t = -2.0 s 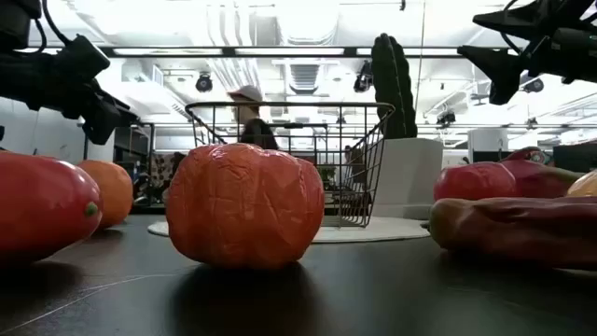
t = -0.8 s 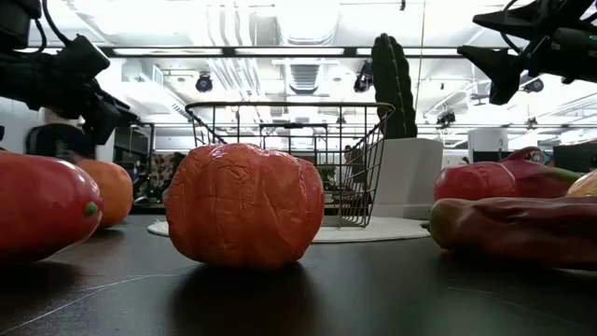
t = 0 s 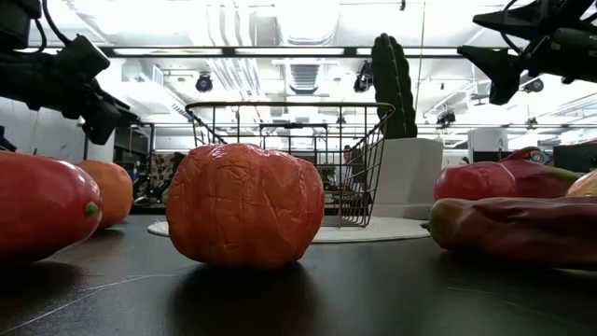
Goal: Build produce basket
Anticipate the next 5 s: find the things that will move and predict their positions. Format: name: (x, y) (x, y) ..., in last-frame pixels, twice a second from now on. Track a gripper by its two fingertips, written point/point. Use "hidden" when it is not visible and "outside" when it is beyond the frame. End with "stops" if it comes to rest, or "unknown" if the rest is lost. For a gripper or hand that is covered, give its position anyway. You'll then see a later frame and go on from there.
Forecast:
left gripper: (101, 144)/(140, 120) (101, 144)/(140, 120) (101, 144)/(140, 120) (101, 144)/(140, 120) (102, 144)/(140, 118) (102, 144)/(140, 118) (114, 112)/(139, 95) (116, 105)/(140, 89) (99, 92)/(151, 47) (105, 77)/(142, 41) (117, 61)/(129, 44)
right gripper: (473, 20)/(457, 49) (473, 20)/(457, 49) (473, 20)/(457, 49) (473, 20)/(457, 49) (473, 20)/(457, 49) (465, 27)/(454, 57) (469, 1)/(461, 26) (469, 0)/(458, 16) (476, 0)/(465, 3) (469, 0)/(466, 3) (459, 0)/(465, 8)

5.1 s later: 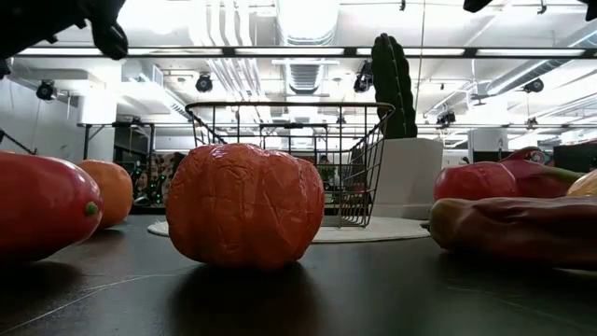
left gripper: (119, 58)/(126, 45) (146, 56)/(155, 41) (161, 55)/(170, 40) (162, 52)/(171, 37) (163, 52)/(172, 37) (163, 50)/(172, 35) (163, 49)/(172, 34) (163, 49)/(171, 34) (162, 52)/(171, 36) (161, 54)/(169, 37) (159, 47)/(167, 33)
right gripper: (457, 0)/(465, 8) (435, 0)/(443, 14) (415, 0)/(424, 13) outside outside outside (303, 0)/(315, 44) (264, 0)/(289, 52) (214, 12)/(250, 52) (212, 80)/(259, 115) (217, 163)/(270, 159)

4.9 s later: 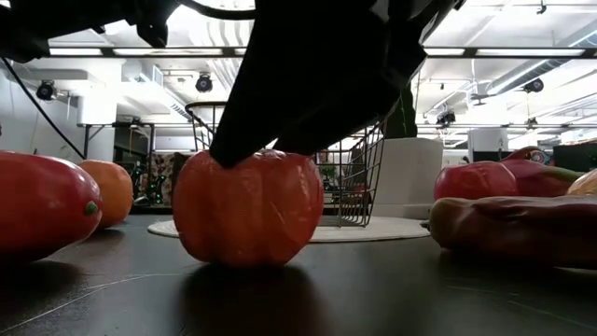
small orange pumpkin: (248, 207) (244, 208) (243, 208) (196, 206) (188, 210) (189, 211) (190, 212) (193, 209) (202, 206) (210, 209) (210, 209)
left gripper: (160, 48)/(167, 34) (158, 45)/(165, 31) (158, 44)/(165, 31) (159, 45)/(166, 32) (159, 46)/(166, 32) (159, 46)/(166, 32) (159, 46)/(166, 32) (157, 42)/(165, 29) (154, 35)/(161, 24) (152, 35)/(159, 25) (154, 39)/(161, 29)
right gripper: (218, 163)/(271, 159) (214, 163)/(269, 159) (221, 161)/(267, 161) (229, 104)/(263, 131) (218, 77)/(263, 118) (190, 112)/(250, 136) (162, 147)/(236, 155) (157, 162)/(228, 160) (174, 152)/(228, 151) outside outside

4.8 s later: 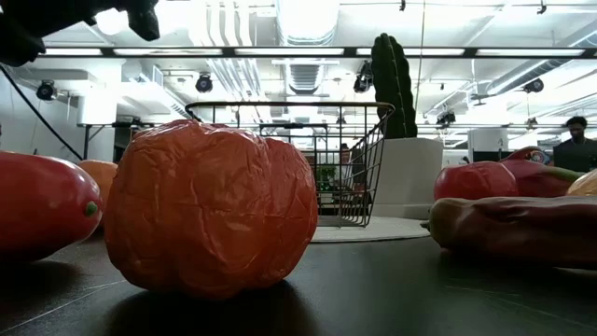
small orange pumpkin: (210, 209) (210, 209) (210, 209) (214, 209) (233, 207) (252, 205) (281, 130) (300, 31) (289, 46) (283, 133) (286, 165)
left gripper: (152, 40)/(159, 30) (158, 38)/(165, 29) (164, 37)/(171, 27) (169, 36)/(176, 26) (168, 36)/(175, 27) (167, 36)/(174, 27) (167, 37)/(175, 28) (162, 29)/(170, 21) (152, 22)/(159, 14) (147, 27)/(154, 18) (145, 27)/(153, 18)
right gripper: outside outside outside (239, 77)/(270, 122) (184, 89)/(265, 118) (129, 101)/(261, 114) (215, 100)/(307, 104) (257, 0)/(322, 28) outside (262, 131)/(296, 123) (265, 166)/(298, 153)

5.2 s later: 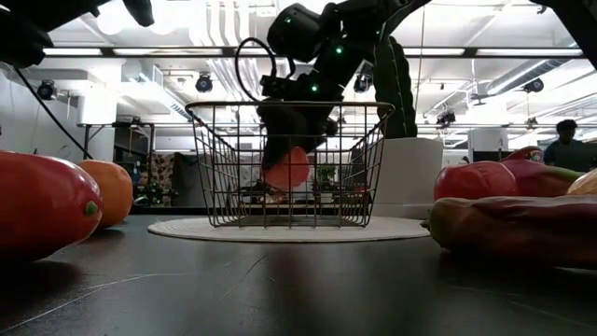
small orange pumpkin: (285, 168) (271, 190) (264, 199) stops
round orange fruit: (96, 194) (96, 194) (96, 194) (96, 194) (96, 194) (96, 194) (96, 194) (96, 194) (96, 194) (98, 186) (101, 173)
left gripper: (145, 26)/(153, 18) (145, 25)/(152, 17) (146, 27)/(154, 18) (160, 37)/(168, 27) (180, 53)/(191, 41) (182, 63)/(207, 47) (122, 63)/(193, 35) (108, 97)/(156, 75) (93, 131)/(119, 115) (94, 144)/(100, 131) (104, 142)/(93, 132)
right gripper: (265, 169)/(298, 156) (256, 162)/(284, 158) (260, 98)/(281, 107) (294, 46)/(303, 62) (344, 26)/(337, 45) (388, 9)/(366, 31) (400, 6)/(376, 29) (399, 8)/(375, 32) stops

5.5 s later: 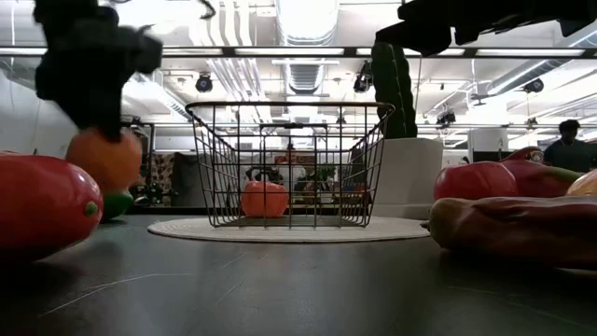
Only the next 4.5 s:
round orange fruit: (104, 160) (179, 137) (254, 114) (289, 152) (287, 180) (295, 191) (298, 193) stops
left gripper: (114, 141)/(86, 133) (185, 118)/(160, 117) (257, 95)/(235, 100) (294, 137)/(271, 136) (291, 164)/(271, 163) (281, 160)/(263, 164) (210, 143)/(195, 141) (150, 151)/(143, 145) (104, 196)/(116, 189) (101, 209)/(114, 201)

